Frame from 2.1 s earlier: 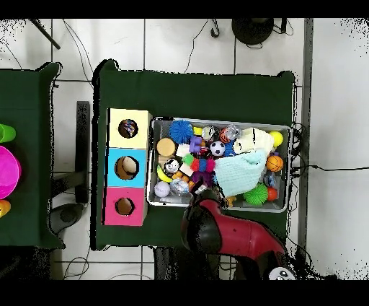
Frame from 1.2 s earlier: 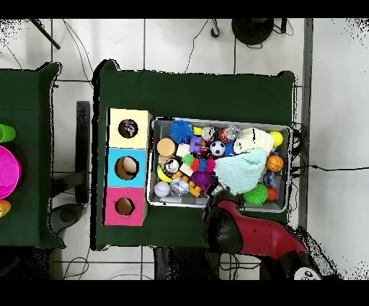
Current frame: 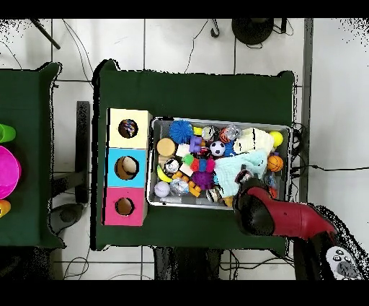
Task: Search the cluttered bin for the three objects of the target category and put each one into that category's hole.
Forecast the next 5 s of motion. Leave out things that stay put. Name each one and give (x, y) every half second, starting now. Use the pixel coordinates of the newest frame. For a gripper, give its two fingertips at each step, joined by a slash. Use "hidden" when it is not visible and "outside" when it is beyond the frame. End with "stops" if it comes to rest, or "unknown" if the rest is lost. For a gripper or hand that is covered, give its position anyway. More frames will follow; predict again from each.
mint green cloth: (240, 173) (241, 173) (241, 174) (241, 173) (237, 167) (229, 160) (220, 160) (209, 162) (201, 162) (190, 160) (182, 159)
gripper: (248, 168)/(257, 174) (251, 171)/(260, 177) (252, 169)/(257, 172) (254, 169)/(254, 169) (246, 158)/(246, 158) (229, 152)/(229, 152) (209, 158)/(209, 158) (198, 162)/(198, 162) (186, 160)/(186, 160) (177, 161)/(177, 161) (168, 161)/(168, 161)

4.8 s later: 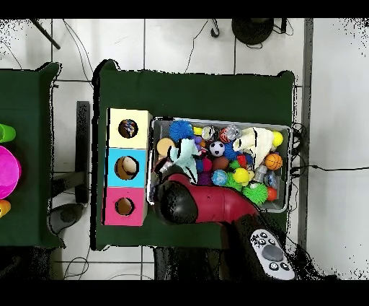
mint green cloth: (184, 159) (179, 158) (175, 157) (170, 157) (170, 160) stops
gripper: (173, 161)/(173, 161) (167, 160)/(167, 160) (165, 161)/(166, 162) (161, 159)/(171, 166) (171, 161)/(181, 168) (191, 166)/(200, 173) (212, 159)/(221, 167) (237, 147)/(247, 154) (252, 133)/(261, 140) (251, 126)/(259, 132) (247, 131)/(255, 137)

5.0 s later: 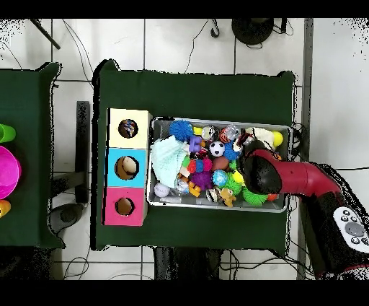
cream cloth: (255, 145) (255, 146) (252, 147) (251, 148) (251, 148) (250, 151) (246, 156) (239, 161) (227, 167) (213, 172) (206, 177)
gripper: (247, 131)/(255, 137) (245, 139)/(253, 145) (241, 144)/(250, 149) (239, 145)/(247, 150) (244, 147)/(245, 147) (241, 151)/(241, 151) (235, 157)/(236, 158) (230, 159)/(230, 159) (211, 166)/(211, 166) (190, 177)/(190, 177) (182, 186)/(182, 186)

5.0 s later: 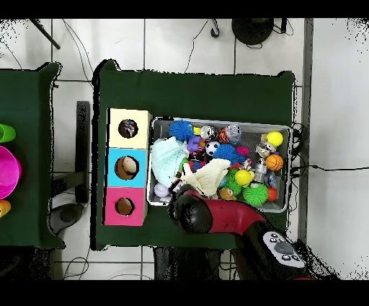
gripper: (183, 185)/(183, 185) (173, 187)/(182, 193) (183, 189)/(192, 195) (202, 185)/(210, 192) (222, 177)/(230, 185) (240, 167)/(248, 175) (245, 150)/(253, 157) (237, 140)/(246, 147) (232, 140)/(241, 145) (235, 141)/(244, 147) (246, 141)/(255, 148)

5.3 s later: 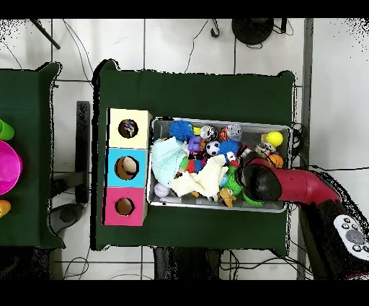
gripper: (244, 145)/(253, 152) (240, 150)/(248, 157) (241, 152)/(249, 158) (243, 155)/(251, 160) (241, 158)/(249, 163) (240, 160)/(248, 165) (240, 160)/(248, 166) (242, 160)/(250, 166) (245, 165)/(254, 171) (248, 165)/(256, 171) (249, 166)/(254, 170)

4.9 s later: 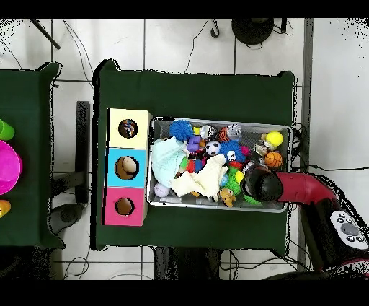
shiny silver ball: (263, 148) (258, 141) (256, 138) stops
gripper: (248, 165)/(256, 171) (252, 166)/(252, 166) (254, 167)/(254, 167) (259, 167)/(259, 167) (251, 162)/(251, 162) (232, 154)/(232, 154) (207, 149)/(207, 149) (191, 148)/(191, 148) (172, 149)/(172, 149) (166, 148)/(166, 148) (160, 145)/(160, 145)

